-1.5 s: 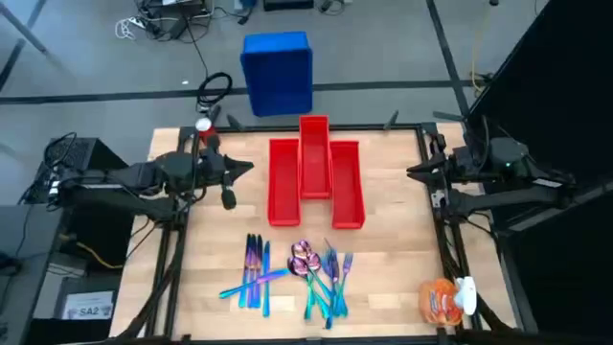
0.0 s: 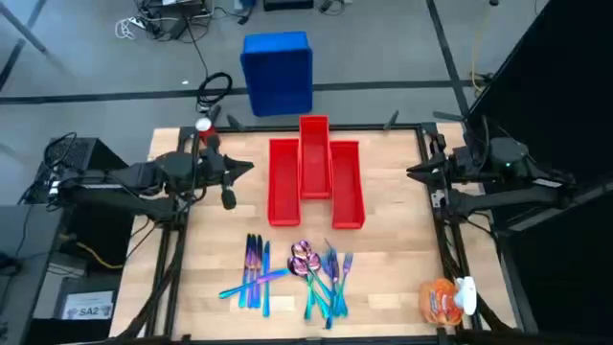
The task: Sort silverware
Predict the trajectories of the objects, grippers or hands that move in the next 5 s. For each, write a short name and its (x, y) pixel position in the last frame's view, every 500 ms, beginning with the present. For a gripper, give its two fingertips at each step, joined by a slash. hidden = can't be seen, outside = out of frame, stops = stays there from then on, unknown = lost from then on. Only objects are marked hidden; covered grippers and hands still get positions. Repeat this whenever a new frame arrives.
right gripper: (406, 170)/(406, 174) (406, 170)/(406, 174) (406, 170)/(406, 174) (406, 170)/(406, 174) (406, 169)/(406, 174) (408, 167)/(408, 172) (437, 143)/(437, 147) (384, 154)/(384, 158) (357, 185)/(357, 189) (342, 219)/(342, 222) (327, 252)/(327, 255)

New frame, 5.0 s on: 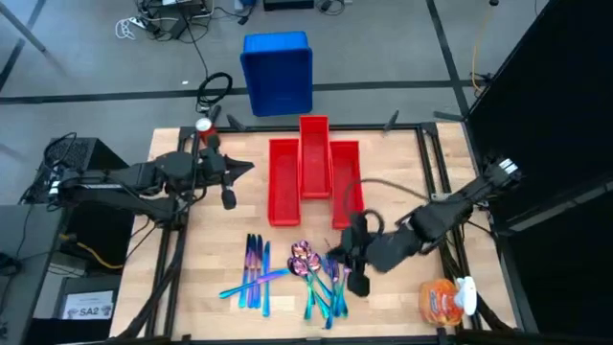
iridescent fork: (333, 293) (333, 293) (333, 293) (334, 293) (335, 293) (338, 294) (343, 295) (343, 296) (336, 292) (329, 277) (310, 209)
right gripper: (327, 252)/(327, 255) (327, 262)/(324, 268) (335, 263)/(328, 270) (339, 264)/(329, 271) (342, 265)/(331, 272) (343, 266)/(332, 272) (341, 268)/(334, 272) (338, 268)/(334, 271) (340, 265)/(336, 267) (338, 252)/(334, 255) (318, 187)/(314, 190)

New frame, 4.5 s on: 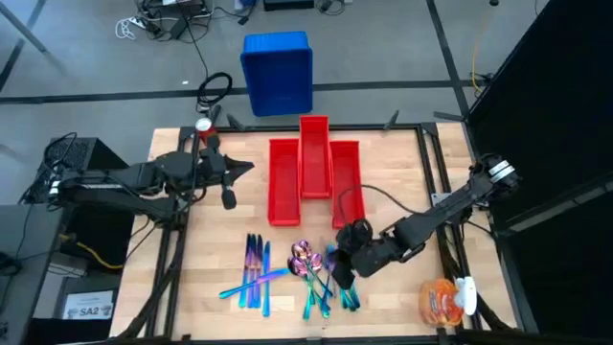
iridescent fork: (329, 277) (310, 209) (309, 191) (307, 172) (306, 161) stops
iridescent fork: (351, 275) (351, 275) (351, 275) (351, 275) (351, 275) (351, 275) hidden hidden hidden (361, 265) (378, 246)
right gripper: (338, 252)/(334, 255) (318, 187)/(314, 190) (317, 170)/(310, 173) (315, 153)/(307, 156) (320, 164)/(309, 169) (333, 218)/(321, 228) (339, 258)/(323, 269) (338, 261)/(325, 269) (338, 263)/(327, 270) (337, 265)/(330, 270) (335, 255)/(331, 258)

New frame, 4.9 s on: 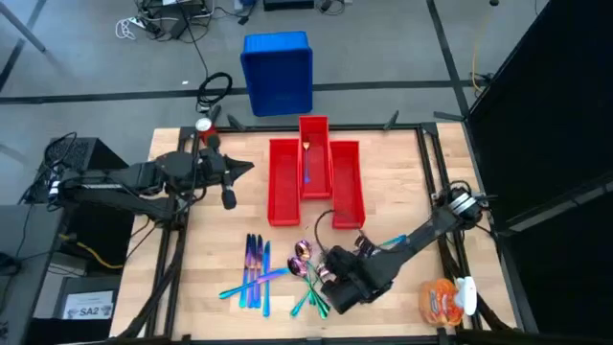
iridescent fork: (341, 268) (332, 230) (327, 196) (321, 163) stops
iridescent fork: (378, 246) (378, 246) (378, 246) (378, 246) hidden hidden hidden hidden hidden (381, 256) (358, 253)
right gripper: (338, 265)/(334, 267) (321, 217)/(318, 219) (321, 186)/(318, 188) (322, 155)/(318, 157) (334, 174)/(331, 179) (349, 205)/(347, 215) (365, 236)/(363, 252) (371, 243)/(369, 258) (373, 247)/(372, 253) (372, 251)/(371, 255) (348, 248)/(347, 252)

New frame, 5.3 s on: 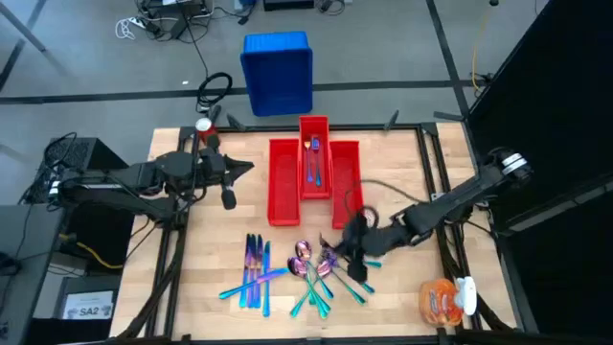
iridescent fork: (345, 251) (335, 215) (325, 179) (319, 158) stops
iridescent fork: (351, 259) (351, 259) (351, 259) (351, 259) (351, 259) (351, 259) (351, 259) (351, 259) (338, 244) (325, 200) (315, 140)
right gripper: (334, 246)/(333, 250) (331, 208)/(326, 213) (327, 170)/(319, 175) (320, 168)/(314, 177) (324, 221)/(323, 233) (343, 251)/(340, 264) (347, 252)/(343, 264) (347, 257)/(345, 261) (329, 239)/(327, 243) (318, 196)/(316, 198) (317, 139)/(313, 141)

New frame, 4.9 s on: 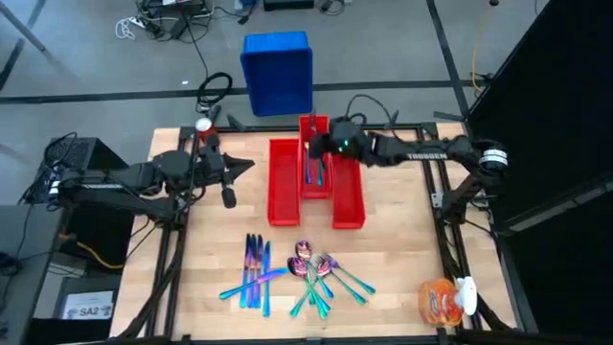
iridescent fork: (315, 137) (314, 152) (313, 169) stops
right gripper: (317, 137)/(313, 139) (319, 145)/(311, 149) (296, 168)/(293, 178) (331, 215)/(327, 223) (342, 247)/(335, 257) (341, 261)/(333, 274) (346, 264)/(337, 274) (347, 266)/(340, 274) stops

